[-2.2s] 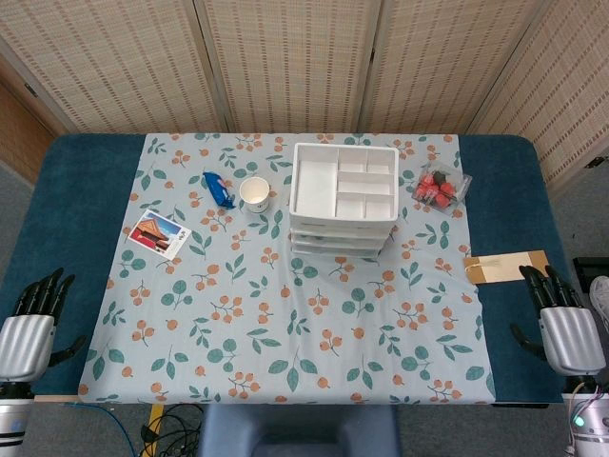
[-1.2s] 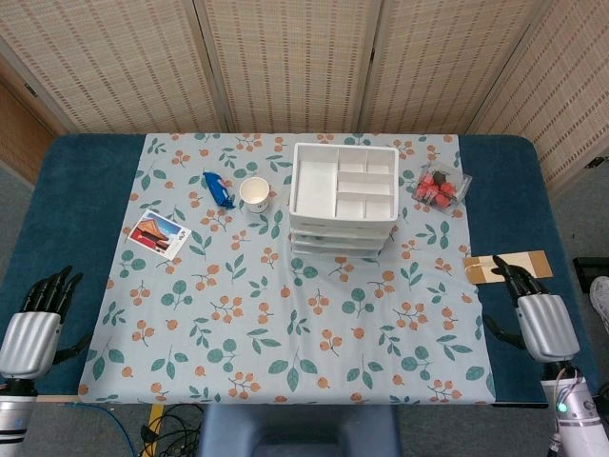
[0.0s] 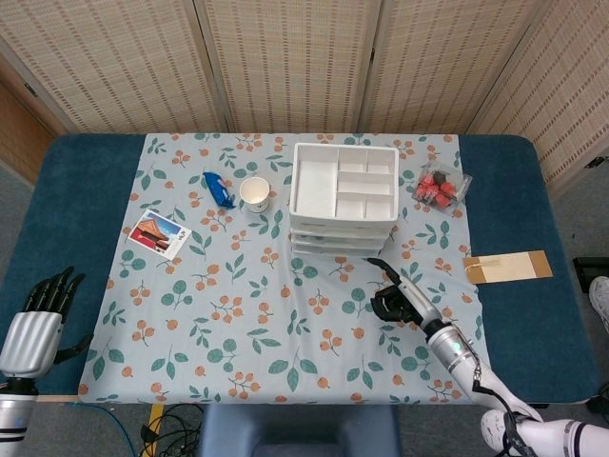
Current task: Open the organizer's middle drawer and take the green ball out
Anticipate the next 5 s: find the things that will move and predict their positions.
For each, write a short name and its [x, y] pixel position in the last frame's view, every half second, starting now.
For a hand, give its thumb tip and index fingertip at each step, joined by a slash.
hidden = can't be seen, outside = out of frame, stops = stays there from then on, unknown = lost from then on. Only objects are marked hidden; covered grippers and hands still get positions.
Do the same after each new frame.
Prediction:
clear plastic drawer: [339, 224] [339, 224] [339, 224] [339, 224] [339, 224] [336, 230] [332, 245] [332, 245] [332, 245] [332, 245] [330, 253]
green ball: hidden hidden hidden hidden hidden [334, 235] [331, 248] [332, 248] [332, 248] [332, 248] [328, 259]
left robot hand: [92, 334]/[83, 274] [92, 333]/[83, 273] [91, 332]/[83, 271] [91, 332]/[83, 271] [91, 331]/[85, 270] [93, 331]/[86, 271] [96, 333]/[89, 273] [99, 333]/[93, 273] stops
right robot hand: [372, 301]/[366, 259] [344, 283]/[342, 248] [334, 274]/[332, 243] [329, 272]/[326, 242] [327, 270]/[322, 244] [325, 277]/[319, 251] [324, 293]/[315, 267] [328, 307]/[320, 272] [348, 297]/[340, 256] [360, 289]/[349, 260] [359, 298]/[346, 275]

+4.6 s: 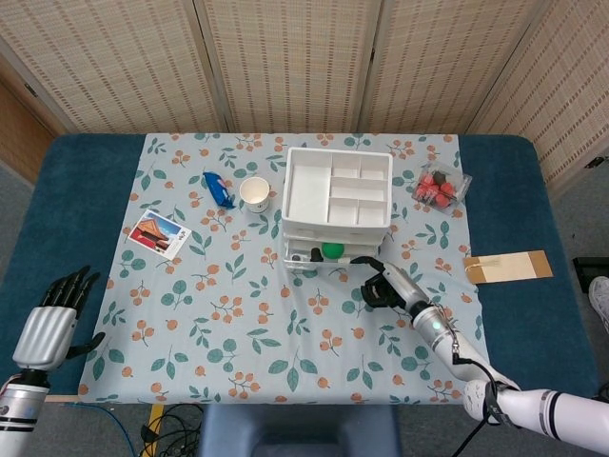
clear plastic drawer: [332, 245] [329, 255] [329, 260] stops
green ball: [332, 248] [326, 262] [325, 268] [324, 272] [324, 272] [324, 272] [324, 273] [323, 274] [320, 271] [353, 264] [400, 273]
right robot hand: [362, 288]/[350, 262] [359, 300]/[345, 278] [361, 300]/[348, 265] [361, 298]/[345, 254] [348, 288]/[324, 250] [335, 282]/[313, 252] [330, 283]/[310, 257] [328, 284]/[310, 260] [326, 281]/[308, 256] [360, 275]/[346, 248] [407, 285]/[397, 258]

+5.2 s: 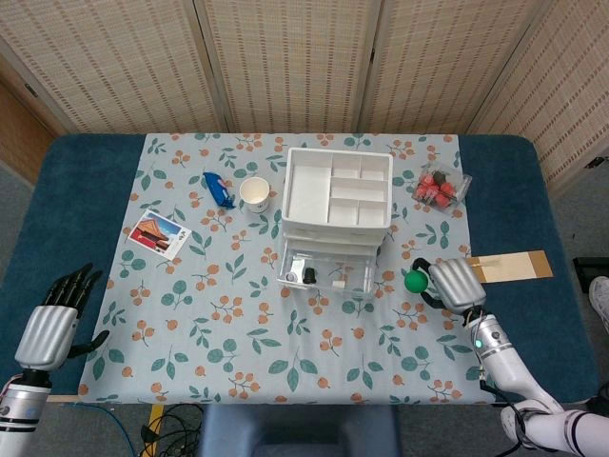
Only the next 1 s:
right robot hand: [422, 293]/[414, 267] [418, 295]/[406, 257] [443, 288]/[435, 244]

